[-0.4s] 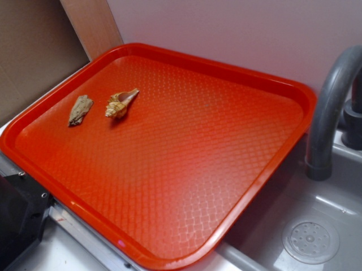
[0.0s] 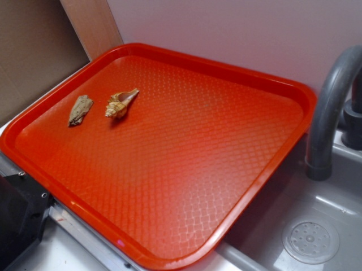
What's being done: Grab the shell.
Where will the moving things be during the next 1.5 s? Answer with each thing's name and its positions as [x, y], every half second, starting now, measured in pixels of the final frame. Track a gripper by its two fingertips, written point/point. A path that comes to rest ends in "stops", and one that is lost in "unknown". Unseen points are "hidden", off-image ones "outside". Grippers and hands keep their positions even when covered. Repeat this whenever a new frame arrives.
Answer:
robot's right gripper: outside [1, 33]/[38, 25] [56, 62]/[94, 55] [94, 88]/[132, 86]

